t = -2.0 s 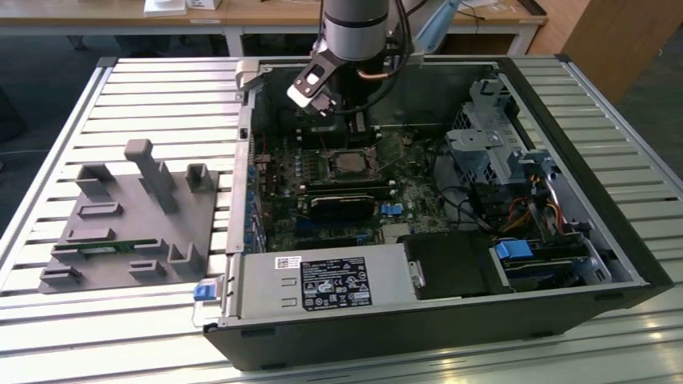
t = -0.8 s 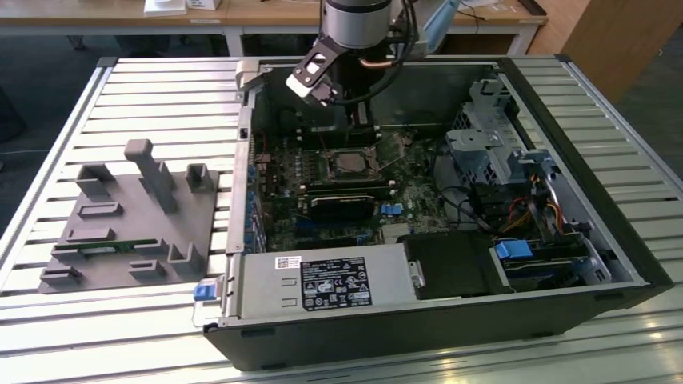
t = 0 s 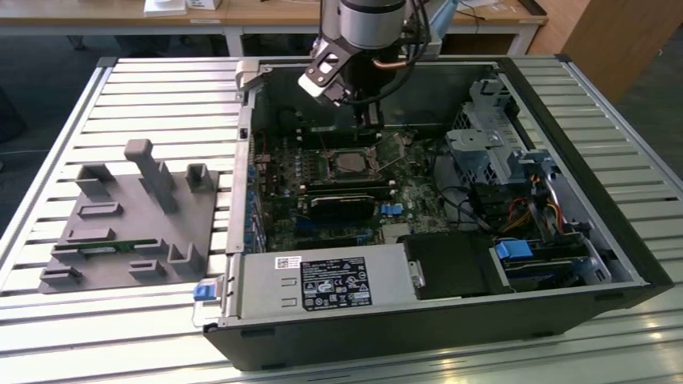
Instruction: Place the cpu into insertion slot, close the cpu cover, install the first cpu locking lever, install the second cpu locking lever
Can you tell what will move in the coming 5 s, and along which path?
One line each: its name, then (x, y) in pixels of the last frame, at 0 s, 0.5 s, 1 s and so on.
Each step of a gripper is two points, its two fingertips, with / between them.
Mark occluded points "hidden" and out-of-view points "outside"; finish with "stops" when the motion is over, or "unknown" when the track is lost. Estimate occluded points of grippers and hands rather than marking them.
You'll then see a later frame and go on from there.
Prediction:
gripper: (365, 141)/(365, 141) (369, 139)/(369, 138) (379, 139)/(379, 138) (385, 139)/(385, 139) (389, 139)/(389, 139) (394, 139)/(394, 139) (397, 138)/(397, 138) (401, 138)/(401, 138) (405, 138)/(405, 138) (409, 139)/(408, 138) (412, 139)/(412, 139)

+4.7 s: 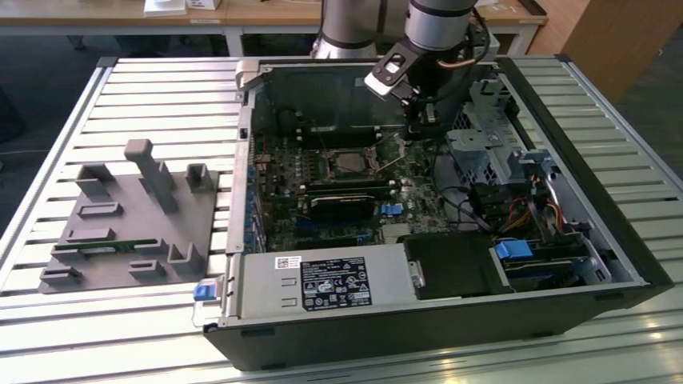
gripper: (410, 139)/(410, 139) (413, 139)/(413, 139) (414, 142)/(414, 141) (412, 144)/(412, 144) (406, 144)/(406, 144) (403, 145)/(403, 144) (401, 145)/(401, 144) (399, 145)/(399, 145) (397, 145)/(397, 145) stops

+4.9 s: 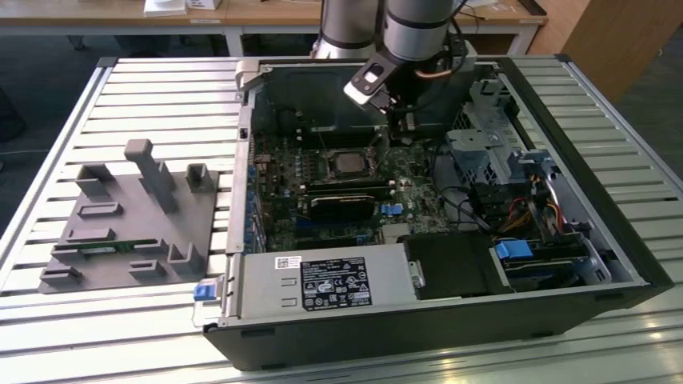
metal CPU socket cover: (381, 149) (378, 149) (375, 148) (364, 154) (351, 162) stops
gripper: (392, 145)/(392, 145) (389, 146)/(389, 146) (384, 146)/(384, 146) (377, 147)/(377, 147) (372, 149)/(372, 148) (368, 151)/(368, 151) (365, 152)/(365, 151) (365, 152)/(365, 151) (363, 153)/(363, 152) (361, 154)/(361, 154) (356, 156)/(356, 155)

